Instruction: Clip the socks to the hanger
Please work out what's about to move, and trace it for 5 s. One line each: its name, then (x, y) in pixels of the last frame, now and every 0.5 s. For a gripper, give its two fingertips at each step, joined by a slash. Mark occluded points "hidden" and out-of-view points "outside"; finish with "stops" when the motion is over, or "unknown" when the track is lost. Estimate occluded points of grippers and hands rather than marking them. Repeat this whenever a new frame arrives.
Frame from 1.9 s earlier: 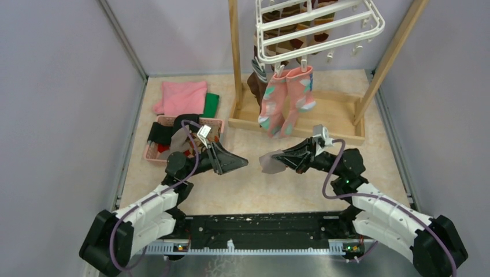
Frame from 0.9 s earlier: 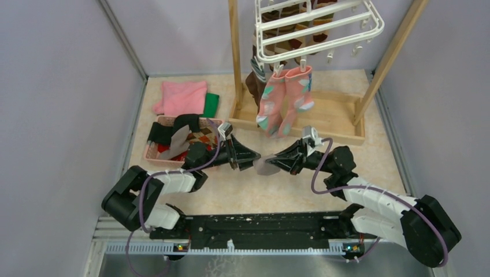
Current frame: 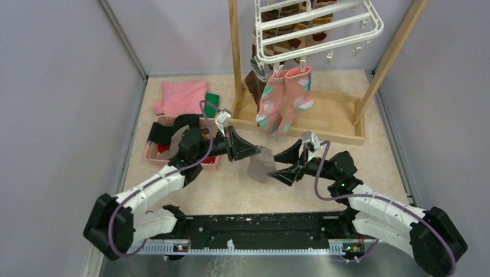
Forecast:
grey sock with red-striped cuff: (261, 165) (255, 167) (248, 169) (250, 171) (249, 174) (261, 172) (270, 172) (271, 173) (269, 175) (263, 176) (262, 179)
robot's left gripper: (260, 150)/(260, 150) (248, 159)/(248, 159) (247, 162)/(247, 162) (250, 165)/(250, 165) (252, 169)/(252, 169) (249, 160)/(250, 180) (250, 157)/(252, 178) (259, 162)/(259, 172) (263, 165)/(263, 165) (260, 171)/(260, 171) (264, 173)/(264, 173)
robot's right gripper: (267, 173)/(269, 158) (266, 171)/(268, 156) (256, 169)/(255, 165) (256, 164)/(253, 160) (256, 161)/(255, 160) (264, 161)/(264, 160) (269, 168)/(269, 167) (268, 171)/(268, 170) (266, 173)/(266, 172) (267, 188)/(267, 163) (266, 189)/(264, 167)

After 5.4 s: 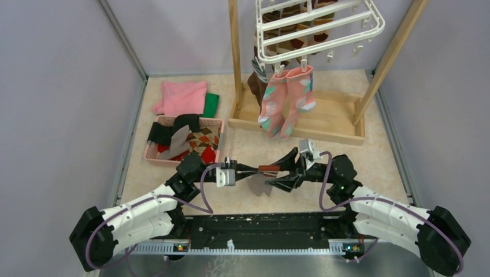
grey sock with red-striped cuff: (262, 181) (262, 180) (263, 180) (265, 181) (264, 180) (264, 180) (254, 175) (249, 174) (245, 176) (244, 174) (243, 171)
robot's left gripper: (263, 171)/(263, 171) (263, 169)/(263, 169) (259, 161)/(261, 186) (264, 164)/(265, 176) (266, 167)/(266, 172) (264, 168)/(264, 168) (258, 161)/(258, 161) (253, 163)/(253, 163) (250, 163)/(250, 163) (247, 161)/(247, 161) (247, 158)/(247, 158)
robot's right gripper: (265, 181)/(264, 168) (267, 170)/(267, 169) (268, 169)/(269, 168) (269, 169)/(269, 168) (269, 169)/(269, 168) (270, 177)/(273, 156) (292, 145)/(308, 122) (307, 114)/(323, 93) (329, 86)/(345, 62) (333, 73)/(346, 52) (331, 65)/(342, 46)

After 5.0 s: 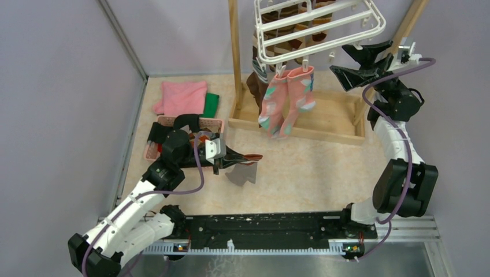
pink patterned sock: (273, 103) (273, 102) (270, 102) (266, 101) (264, 100) (259, 99) (265, 100) (259, 98) (261, 99) stops
pink patterned sock: (299, 99) (300, 98) (296, 99) (292, 97) (289, 97) (285, 96) (291, 98) (284, 96) (285, 96) stops
robot's right gripper: (331, 65)/(342, 46) (325, 60)/(335, 39) (320, 59)/(329, 40) (319, 57)/(328, 38) (316, 57)/(325, 37) (314, 58)/(323, 37) (308, 58)/(316, 37) (309, 57)/(316, 38) (310, 52)/(314, 42) (311, 51)/(313, 47) (310, 55)/(314, 42)

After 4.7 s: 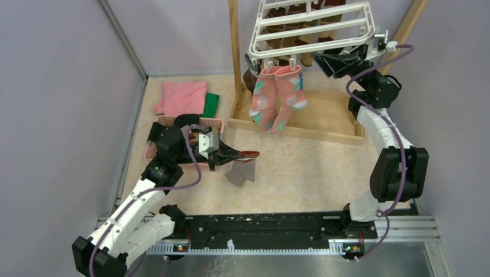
pink patterned sock: (263, 99) (262, 101) (263, 99) (262, 99) (261, 101) (259, 100) (252, 96) (246, 93) stops
pink patterned sock: (289, 96) (286, 99) (288, 98) (287, 97) (286, 99) (285, 100) (278, 96) (270, 93) stops
robot's right gripper: (311, 53)/(313, 45) (311, 55)/(315, 42) (313, 51)/(313, 48) (312, 53)/(313, 50) (310, 54)/(311, 50) (309, 59)/(311, 47) (315, 80)/(321, 64) (301, 101)/(310, 76) (284, 93)/(297, 68) (282, 75)/(300, 56) (284, 66)/(302, 50)

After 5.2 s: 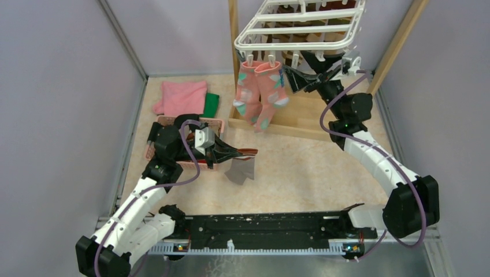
grey sock with red-striped cuff: (241, 167) (241, 166) (240, 165) (240, 165) (240, 165) (240, 165) (240, 165) (240, 165) (240, 165) (256, 143) (277, 115)
robot's left gripper: (242, 153)/(242, 153) (242, 152)/(242, 152) (241, 152)/(241, 152) (241, 151)/(241, 151) (241, 151)/(241, 151) (241, 151)/(241, 151) (241, 151)/(241, 151) (240, 151)/(240, 151) (240, 150)/(240, 150) (257, 124)/(257, 124) (279, 97)/(279, 97)
robot's right gripper: (283, 65)/(300, 51) (283, 61)/(298, 47) (285, 57)/(298, 43) (283, 57)/(296, 44) (284, 57)/(295, 44) (286, 57)/(299, 44) (290, 55)/(299, 46) (293, 53)/(297, 49) stops

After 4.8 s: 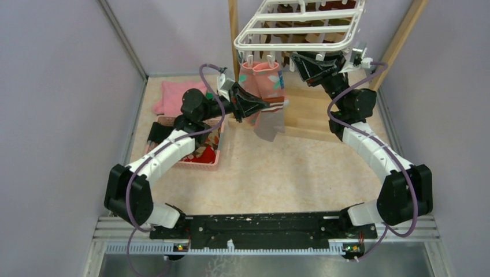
grey sock with red-striped cuff: (270, 119) (288, 107) (288, 102) (288, 102) (287, 101) (286, 97) stops
robot's left gripper: (269, 103)/(269, 103) (285, 87)/(285, 87) (288, 80)/(288, 80) (289, 86)/(289, 86) (285, 82)/(285, 82) (286, 80)/(286, 80) (291, 77)/(291, 77) stops

